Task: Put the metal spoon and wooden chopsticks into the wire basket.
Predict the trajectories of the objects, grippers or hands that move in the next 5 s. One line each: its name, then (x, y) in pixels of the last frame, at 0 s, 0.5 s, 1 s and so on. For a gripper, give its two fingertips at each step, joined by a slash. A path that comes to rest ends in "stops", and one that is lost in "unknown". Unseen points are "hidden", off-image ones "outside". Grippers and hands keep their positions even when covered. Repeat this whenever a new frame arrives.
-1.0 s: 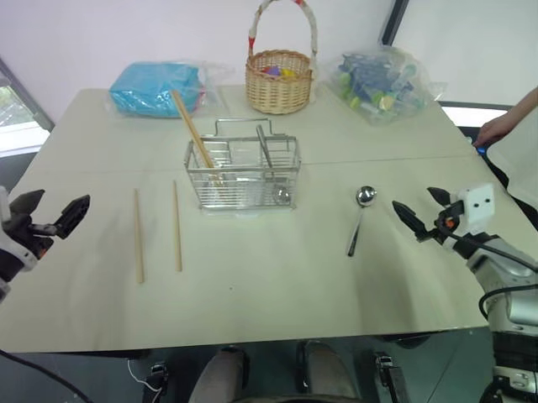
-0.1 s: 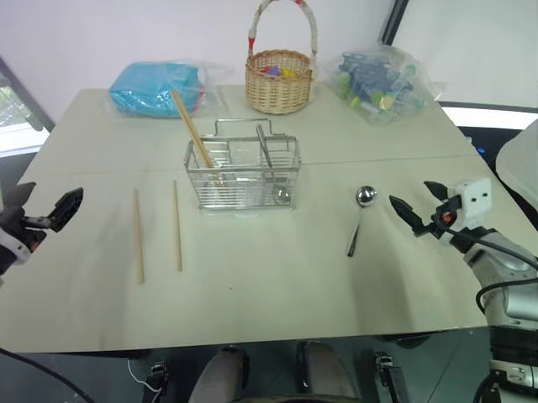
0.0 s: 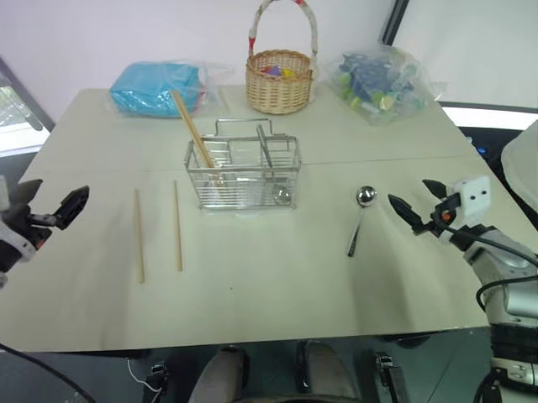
metal spoon: (359, 217) (357, 216) (354, 215) (350, 215) (346, 215) (339, 214) (329, 200) (308, 79) (264, 105) (260, 167) (264, 167)
wooden chopstick: (139, 236) (136, 238) (133, 242) (129, 243) (125, 245) (122, 247) (119, 249) (124, 246) (127, 243) stops
wooden chopstick: (177, 226) (175, 228) (171, 230) (168, 231) (165, 233) (162, 235) (159, 236) (164, 233) (166, 232) stops
left gripper: (43, 180)/(88, 186) (158, 186)/(186, 218) (193, 184)/(216, 219) (194, 175)/(220, 209) (191, 165)/(219, 199) (187, 156)/(216, 189) (182, 147)/(212, 181) (171, 131)/(203, 165) (171, 132)/(203, 166) (152, 121)/(188, 151) (127, 144)/(157, 159)
right gripper: (388, 195)/(422, 180) (361, 196)/(385, 165) (376, 204)/(359, 171) (365, 211)/(341, 193) (355, 213)/(336, 201) (343, 213)/(333, 205) (330, 201)/(328, 196) (301, 105)/(303, 99) (256, 125)/(260, 120) (269, 94)/(289, 81) (286, 113)/(299, 93)

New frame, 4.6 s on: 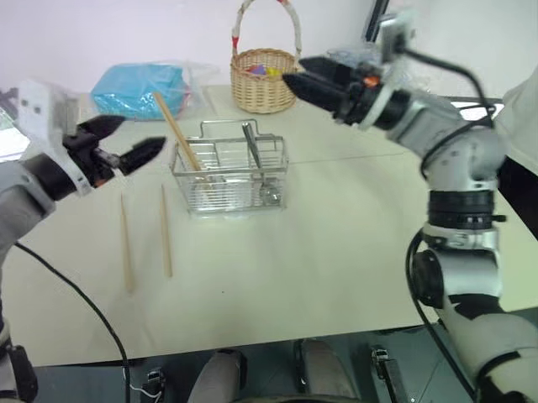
metal spoon: (261, 167) (265, 167) (270, 168) stops
wooden chopstick: (127, 243) (130, 241) (134, 238) (127, 203) (108, 74) (187, 89) (204, 126) (194, 139) stops
wooden chopstick: (166, 232) (171, 229) (175, 227) (179, 225) (177, 225) (176, 226) (176, 226) (175, 226) (175, 225) (167, 227) (117, 114)
left gripper: (126, 118)/(166, 139) (127, 151)/(155, 165) (128, 185)/(145, 191) (112, 174)/(120, 173) (68, 22)/(75, 20) (168, 31)/(176, 29) (170, 51)/(196, 48) (141, 87)/(180, 83) (151, 204)/(180, 201) (160, 207)/(168, 206) (91, 81)/(100, 80)
right gripper: (282, 76)/(298, 61) (287, 123)/(299, 101) (293, 169)/(300, 141) (298, 204)/(302, 172) (300, 197)/(306, 168) (299, 188)/(307, 162) (302, 180)/(312, 157) (302, 182)/(310, 159) (295, 193)/(302, 168) (294, 201)/(302, 175) (299, 204)/(306, 175)

